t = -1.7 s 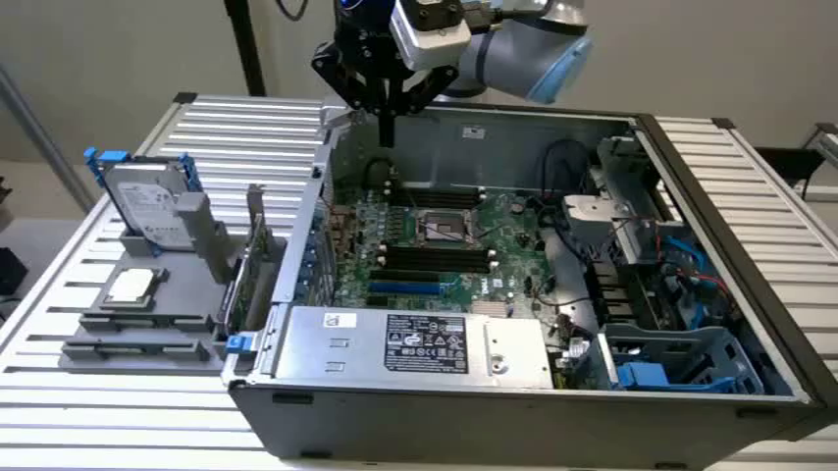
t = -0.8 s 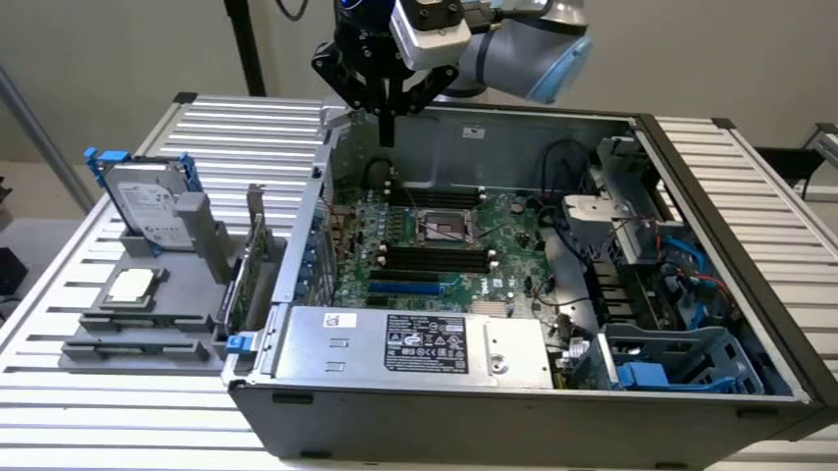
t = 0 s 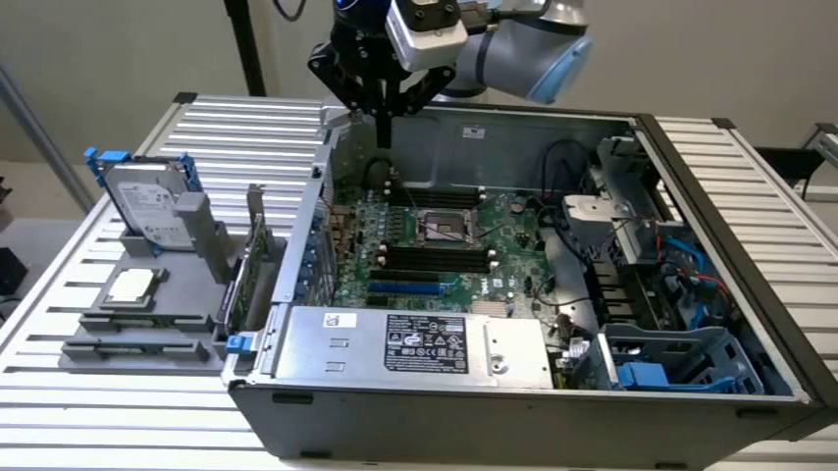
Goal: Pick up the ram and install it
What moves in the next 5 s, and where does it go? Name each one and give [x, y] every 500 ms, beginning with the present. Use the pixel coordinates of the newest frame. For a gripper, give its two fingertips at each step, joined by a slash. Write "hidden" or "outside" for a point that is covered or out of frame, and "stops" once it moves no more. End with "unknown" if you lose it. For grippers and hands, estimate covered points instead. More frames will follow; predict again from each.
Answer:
gripper: [384, 141]/[383, 141] [369, 146]/[369, 146] [352, 151]/[351, 151] [333, 157]/[332, 156] [313, 162]/[312, 162] [292, 168]/[291, 168] [268, 172]/[267, 172] [241, 176]/[241, 176] [215, 179]/[214, 179] [190, 184]/[189, 183] [167, 188]/[166, 188]

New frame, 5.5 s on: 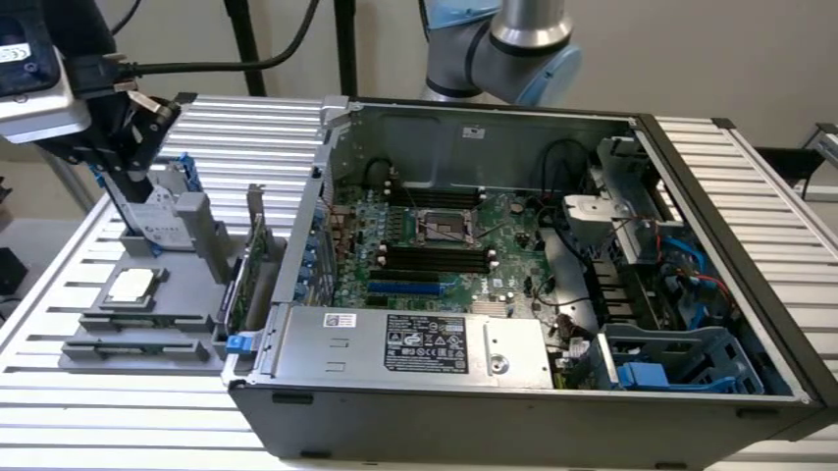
gripper: [145, 193]/[144, 193] [125, 199]/[125, 199] [108, 204]/[107, 204] [97, 212]/[96, 212] [88, 222]/[87, 222] [82, 227]/[82, 227] [75, 228]/[74, 228] stops

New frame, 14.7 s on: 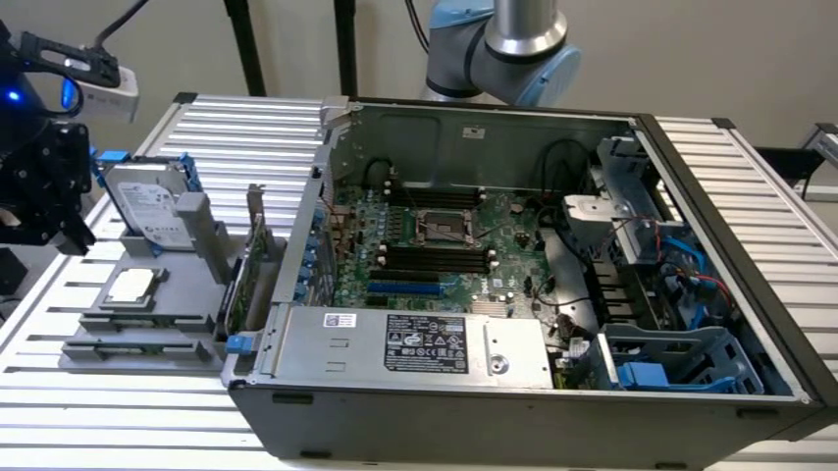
gripper: [81, 243]/[80, 246] [87, 236]/[74, 255] [92, 235]/[72, 263] [95, 242]/[76, 270] [97, 251]/[79, 279] [100, 260]/[82, 288] [103, 268]/[85, 296] [105, 276]/[88, 305] [108, 284]/[91, 313] [111, 292]/[95, 321] [115, 298]/[100, 326]

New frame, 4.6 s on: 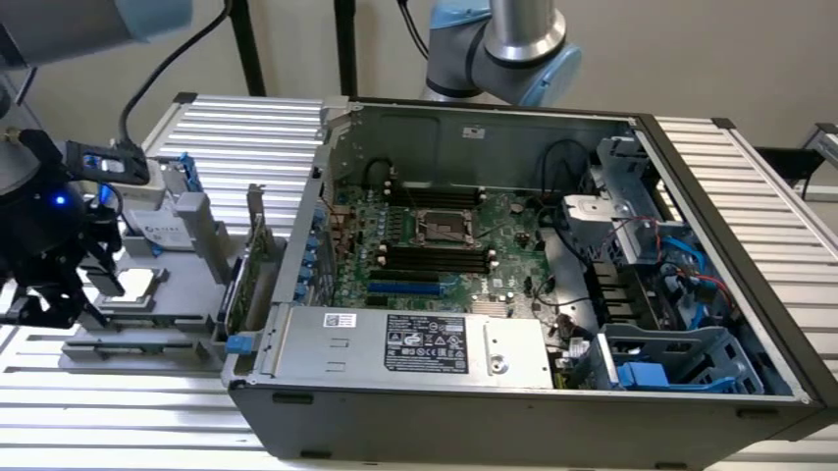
gripper: [112, 293]/[96, 322] [116, 299]/[101, 327] [121, 304]/[106, 333] [125, 309]/[110, 337] [129, 314]/[115, 342] [133, 319]/[120, 347] [137, 323]/[124, 351] [140, 328]/[128, 355] [143, 332]/[132, 360] [145, 335]/[134, 362] [144, 340]/[137, 359]

